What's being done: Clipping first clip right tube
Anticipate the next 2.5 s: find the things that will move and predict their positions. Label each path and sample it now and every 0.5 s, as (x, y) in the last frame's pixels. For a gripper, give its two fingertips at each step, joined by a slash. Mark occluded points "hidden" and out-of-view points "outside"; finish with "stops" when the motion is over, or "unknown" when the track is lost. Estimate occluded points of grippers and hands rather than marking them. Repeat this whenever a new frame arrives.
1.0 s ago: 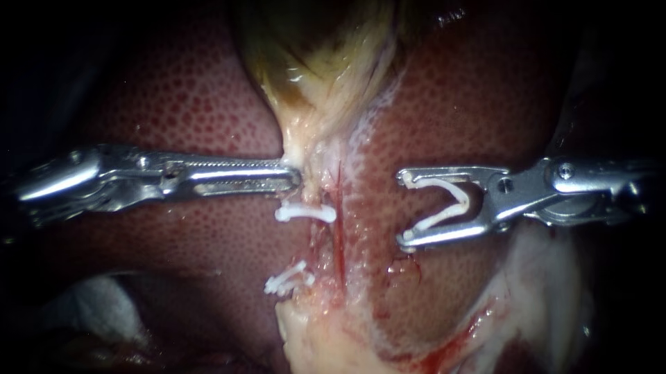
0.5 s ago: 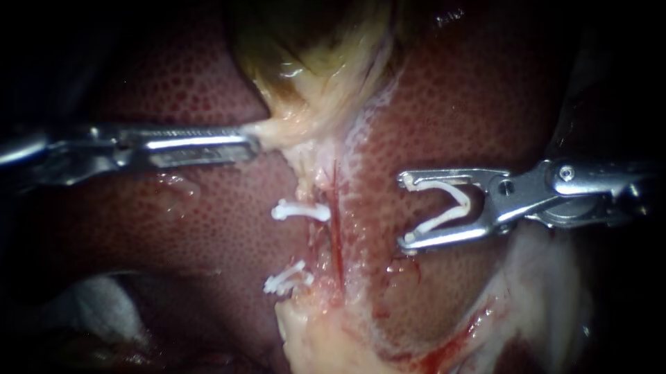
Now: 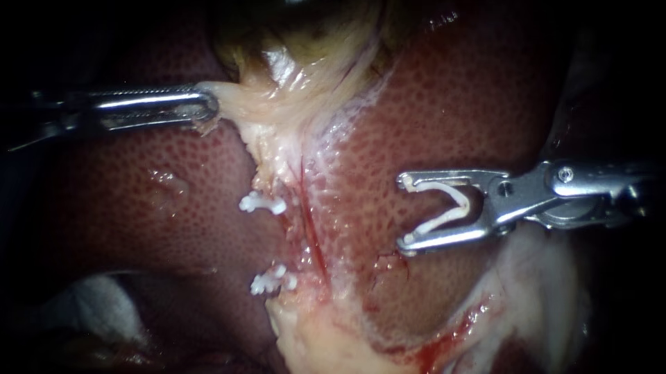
white surgical clip: (439, 210) (386, 229) (351, 250) (324, 268) stops
right gripper: (400, 180)/(401, 247) (351, 201)/(348, 264) (321, 225)/(318, 281) (297, 247)/(290, 297) (296, 263)/(287, 287) (297, 262)/(289, 277)

